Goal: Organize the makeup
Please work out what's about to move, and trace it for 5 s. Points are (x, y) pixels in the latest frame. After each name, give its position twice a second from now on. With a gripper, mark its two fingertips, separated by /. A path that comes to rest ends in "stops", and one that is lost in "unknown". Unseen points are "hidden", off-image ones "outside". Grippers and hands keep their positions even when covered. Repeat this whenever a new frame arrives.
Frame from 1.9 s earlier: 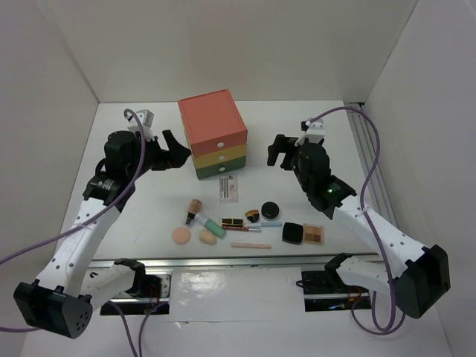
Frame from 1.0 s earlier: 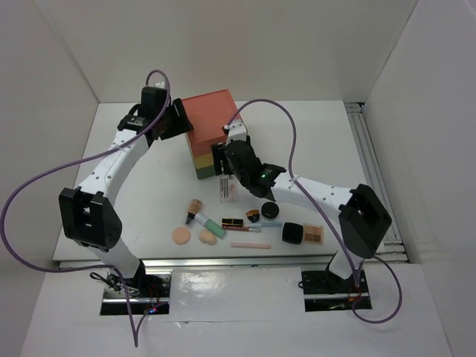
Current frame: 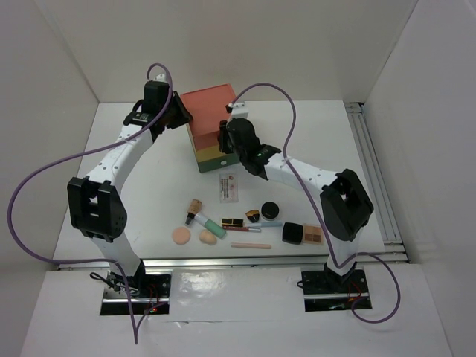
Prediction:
red drawer: (217, 120) (224, 135) (228, 144) (229, 146) stops
beige makeup sponge: (207, 237) (207, 237) (207, 237) hidden hidden hidden hidden hidden hidden (222, 159) (221, 160)
robot's left gripper: (188, 119)/(192, 118) (188, 120)/(193, 118) (189, 120)/(194, 118) (175, 126)/(197, 118) (149, 187)/(173, 176) (137, 209)/(161, 196) (138, 210)/(161, 197) (141, 216)/(164, 202) (149, 221)/(171, 207) (159, 236)/(178, 223) (167, 244)/(182, 233)
robot's right gripper: (220, 138)/(225, 137) (229, 152)/(234, 150) (236, 162)/(241, 161) (234, 177)/(258, 167) (210, 238)/(220, 218) (202, 245)/(207, 232) (202, 238)/(204, 235) (197, 209)/(197, 209) (224, 136)/(227, 134) (221, 141)/(246, 128) (235, 153)/(260, 142)

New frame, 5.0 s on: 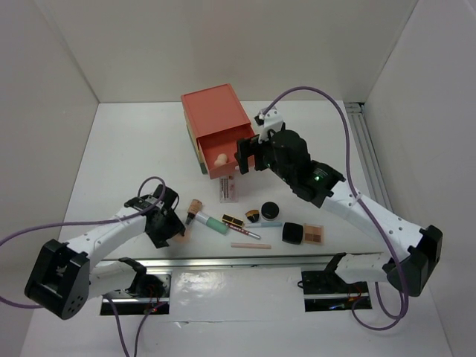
round peach powder puff: (181, 236) (178, 225) (184, 161) (218, 136) (229, 145) stops
robot's left gripper: (168, 244)/(182, 234) (173, 228)/(173, 228) (186, 156)/(186, 156) (212, 137)/(219, 136) (207, 137)/(232, 132) (165, 194)/(190, 186) (158, 205)/(183, 196) (158, 210)/(183, 200) (158, 210)/(182, 200) (157, 214)/(182, 204) (173, 210)/(197, 205)
robot's right gripper: (236, 154)/(261, 143) (247, 160)/(273, 152) (285, 160)/(313, 162) (297, 167)/(323, 172) (271, 189)/(295, 185) (244, 218)/(262, 210) (243, 216)/(258, 211) (247, 215)/(260, 211) (248, 214)/(257, 212) (231, 190)/(239, 186) (224, 143)/(232, 140)

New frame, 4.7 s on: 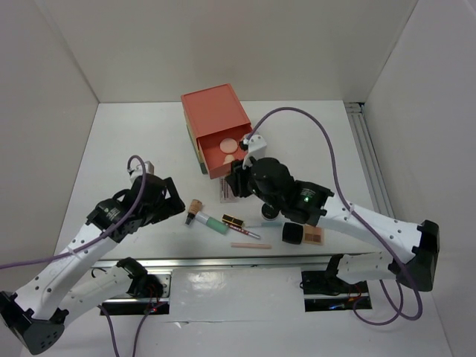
clear false eyelash case: (228, 188) (228, 188) (228, 188) (228, 188) (228, 188) hidden hidden hidden (254, 182) (266, 154) (242, 138)
robot's left gripper: (159, 213)/(183, 204) (180, 209)/(204, 206) (202, 209)/(226, 210) (222, 206)/(246, 205) (215, 206)/(238, 203) (218, 199)/(240, 197) (218, 195)/(235, 192) (229, 208)/(248, 208) (247, 203)/(266, 211) (252, 166)/(270, 179) (221, 141)/(236, 152)
robot's right gripper: (226, 177)/(235, 173) (220, 143)/(237, 137) (230, 138)/(257, 130) (247, 144)/(274, 138) (248, 148)/(275, 142) (249, 148)/(276, 142) (249, 148)/(276, 142) (254, 149)/(281, 144) (267, 145)/(295, 142) (281, 141)/(310, 140) (281, 141)/(310, 140)

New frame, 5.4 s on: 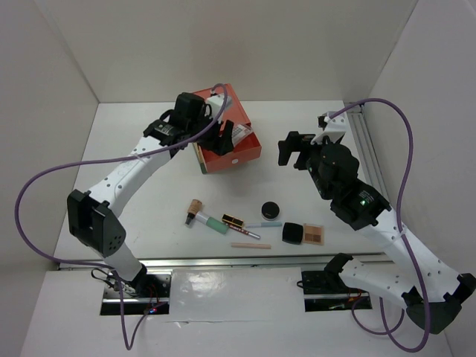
red drawer: (227, 143) (227, 143) (227, 143) (227, 143) (220, 124) (218, 116) stops
yellow drawer: hidden hidden hidden hidden (219, 131) (219, 131) (219, 131) (219, 131) (222, 135) (233, 155) (235, 158)
clear false eyelash case: (238, 136) (236, 149) (236, 147) (236, 147) hidden hidden hidden hidden hidden hidden hidden
robot's left gripper: (218, 139)/(233, 148) (211, 132)/(232, 143) (177, 116)/(200, 113) (190, 121)/(201, 118) (189, 119)/(197, 117) (190, 117)/(198, 115) (191, 117)/(198, 115) (191, 117)/(198, 116) (191, 117)/(198, 115) (192, 118)/(199, 116) (182, 126)/(205, 122)
robot's right gripper: (281, 141)/(310, 140) (280, 141)/(309, 140) (254, 162)/(272, 156) (236, 172)/(244, 168) (220, 139)/(227, 137) (221, 154)/(236, 148) (220, 153)/(232, 148) (223, 147)/(232, 143) (228, 150)/(233, 148) (241, 177)/(245, 175) (239, 187)/(262, 177)

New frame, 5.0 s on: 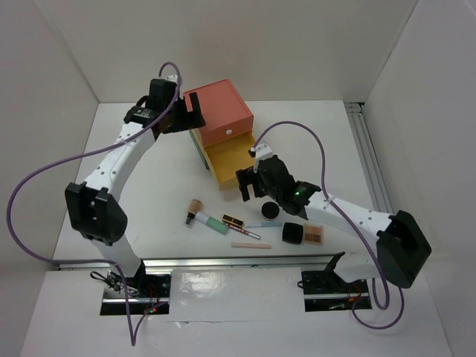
red lip gloss with silver cap: (243, 231) (243, 231) hidden hidden hidden hidden hidden hidden (234, 175) stops
black and gold lipstick: (233, 221) (233, 221) (233, 221) (233, 221) (237, 218) hidden (242, 208) (242, 208) (242, 208) hidden (242, 208)
mint green tube with white cap: (212, 223) (212, 223) (212, 223) (212, 223) (212, 223) (214, 220) (215, 217) (217, 216) (217, 214) hidden (217, 214)
robot's left gripper: (181, 127)/(204, 123) (167, 192)/(190, 184) (166, 219)/(188, 210) (167, 220)/(190, 212) (168, 219)/(191, 212) (168, 216)/(192, 208) (167, 208)/(191, 200) (169, 206)/(193, 200) (201, 203)/(224, 211) (243, 224)/(255, 246) (251, 237)/(256, 256)
robot's right gripper: (240, 187)/(263, 177) (250, 211)/(272, 201) (243, 239)/(250, 230) (247, 237)/(253, 231) (248, 233)/(249, 231) (236, 215)/(238, 212) (238, 167)/(240, 164) (240, 162)/(244, 149) (251, 140)/(266, 126) (286, 135)/(308, 132) (286, 144)/(306, 141)

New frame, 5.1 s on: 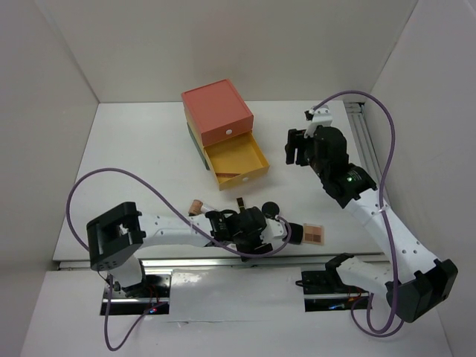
robot's left gripper: (252, 238)/(257, 256) (260, 245)/(260, 247) (261, 232)/(262, 233) (249, 158)/(249, 159) (243, 151)/(252, 164) (210, 143)/(233, 157) (170, 205)/(195, 204) (162, 203)/(188, 200) (159, 203)/(185, 199) stops
robot's right gripper: (286, 146)/(306, 143) (287, 147)/(308, 144) (288, 146)/(310, 144) (298, 143)/(327, 144) (296, 146)/(324, 147) (255, 186)/(277, 170) (252, 225)/(259, 209) (254, 233)/(259, 220) (253, 226)/(256, 220) (251, 228)/(252, 225) (233, 189)/(234, 185)

